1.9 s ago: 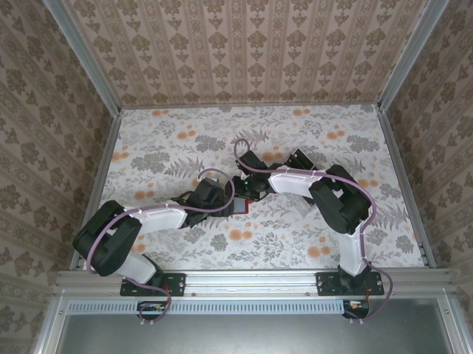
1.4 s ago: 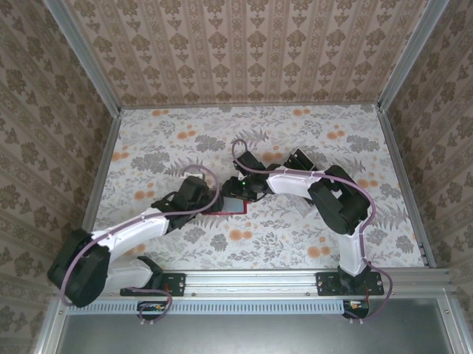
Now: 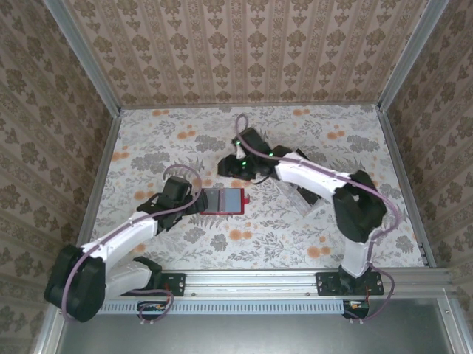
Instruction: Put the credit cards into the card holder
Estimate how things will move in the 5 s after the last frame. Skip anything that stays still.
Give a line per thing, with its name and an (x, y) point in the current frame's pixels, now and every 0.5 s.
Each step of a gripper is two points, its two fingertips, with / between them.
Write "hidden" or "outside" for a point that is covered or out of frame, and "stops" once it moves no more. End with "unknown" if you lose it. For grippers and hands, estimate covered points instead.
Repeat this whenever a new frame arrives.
black credit card: hidden (289, 175) (289, 175) (289, 175) (288, 174) (283, 171) (263, 170) (231, 190) (224, 198) (234, 198) (236, 197)
robot's left gripper: (176, 203)/(201, 198) (181, 197)/(205, 193) (181, 198)/(206, 193) (181, 198)/(206, 193) (181, 198)/(206, 193) (182, 197)/(206, 193) (180, 199)/(205, 195) (177, 199)/(202, 195) (177, 198)/(202, 193) (178, 198)/(203, 194) (188, 194)/(212, 191)
robot's right gripper: (220, 172)/(230, 174) (277, 168)/(287, 165) (287, 173)/(296, 168) (288, 173)/(294, 170) (287, 173)/(292, 172) (286, 173)/(287, 172) (275, 160)/(276, 160) (227, 190)/(228, 190) (228, 194)/(228, 194) (237, 195)/(238, 195) (241, 191)/(242, 191)

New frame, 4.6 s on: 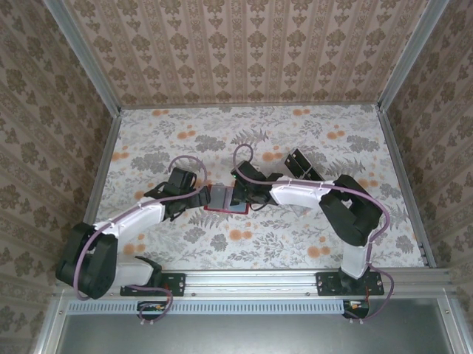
robot's left gripper: (179, 199)/(204, 195) (191, 192)/(215, 189) (196, 193)/(219, 192) (191, 196)/(215, 196) (189, 197)/(213, 196) stops
robot's right gripper: (240, 193)/(241, 193) (241, 192)/(241, 192) (240, 192)/(241, 192) (240, 192)/(241, 192) (239, 195)/(239, 195) (237, 194)/(238, 194) (235, 194)/(236, 194) (233, 195)/(233, 195) (232, 197)/(233, 197) stops

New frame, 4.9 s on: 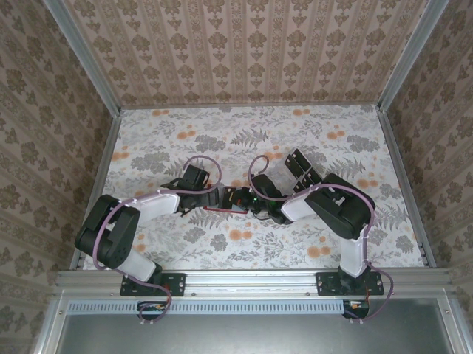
black credit card: (229, 198) (225, 198) (220, 197) (221, 198) (222, 198) (221, 198) (220, 199) (220, 199) stops
robot's left gripper: (187, 198)/(212, 196) (187, 198)/(212, 196) (181, 200)/(205, 198) (173, 199)/(197, 194) (175, 203)/(199, 198) stops
robot's right gripper: (231, 199)/(231, 199) (227, 197)/(227, 198) (218, 194)/(226, 197) (227, 192)/(235, 193) (234, 196)/(235, 196) (230, 195)/(231, 195) (225, 196)/(226, 196) (221, 195)/(222, 195) (227, 194)/(228, 194) (228, 198)/(229, 198) (225, 199)/(226, 199)

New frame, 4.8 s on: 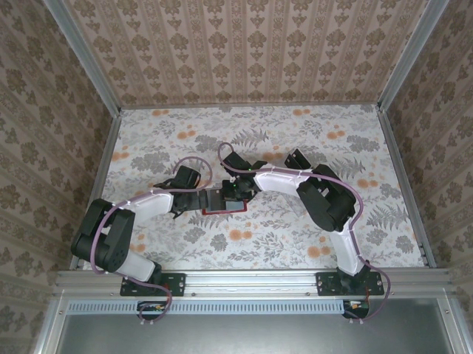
black credit card: (218, 200) (215, 200) (212, 200) (210, 201) (209, 203) (209, 203) (209, 203) (210, 203) (210, 203) hidden hidden
robot's left gripper: (176, 204)/(201, 201) (176, 204)/(201, 201) (173, 203)/(198, 199) (172, 205)/(196, 200) (172, 204)/(196, 201) (163, 198)/(188, 192) (172, 199)/(197, 193) (184, 205)/(209, 202) (193, 206)/(217, 206) (198, 206)/(222, 206) (197, 206)/(221, 206)
robot's right gripper: (227, 199)/(228, 199) (222, 198)/(223, 199) (220, 199)/(221, 199) (219, 199)/(220, 200) (216, 201)/(218, 201) (216, 195)/(225, 195) (221, 191)/(232, 190) (221, 196)/(232, 195) (216, 195)/(226, 196) (216, 195)/(226, 196) (221, 195)/(231, 196)

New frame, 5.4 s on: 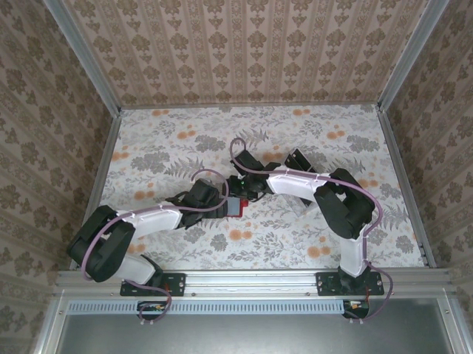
robot's left gripper: (197, 206)/(221, 206) (197, 206)/(221, 206) (197, 205)/(221, 205) (194, 206)/(219, 205) (177, 198)/(202, 193) (175, 203)/(200, 198) (175, 207)/(200, 202) (175, 203)/(200, 199) (175, 203)/(200, 199) (177, 203)/(202, 199) (180, 201)/(205, 197)
robot's right gripper: (226, 192)/(237, 194) (228, 194)/(239, 196) (227, 195)/(238, 197) (222, 194)/(232, 196) (206, 186)/(217, 188) (200, 193)/(211, 195) (210, 197)/(220, 198) (216, 210)/(227, 210) (221, 205)/(232, 204) (275, 174)/(287, 172) (298, 187)/(309, 183)

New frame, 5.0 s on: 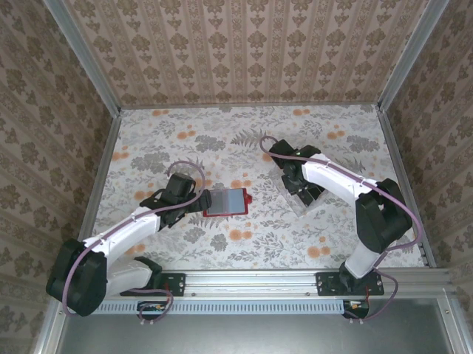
black credit card: (304, 194) (304, 194) (303, 194) (302, 193) (277, 195) (252, 197) (227, 199) (229, 201) (231, 200) (230, 201) (234, 195)
robot's right gripper: (298, 187)/(308, 183) (302, 193)/(309, 190) (302, 192)/(307, 190) (303, 191)/(306, 190) (303, 192)/(303, 192) (277, 180)/(278, 180) (231, 196)/(231, 196) (232, 198)/(232, 198) (234, 197)/(235, 197) (234, 198)/(234, 198) (237, 194)/(237, 194)

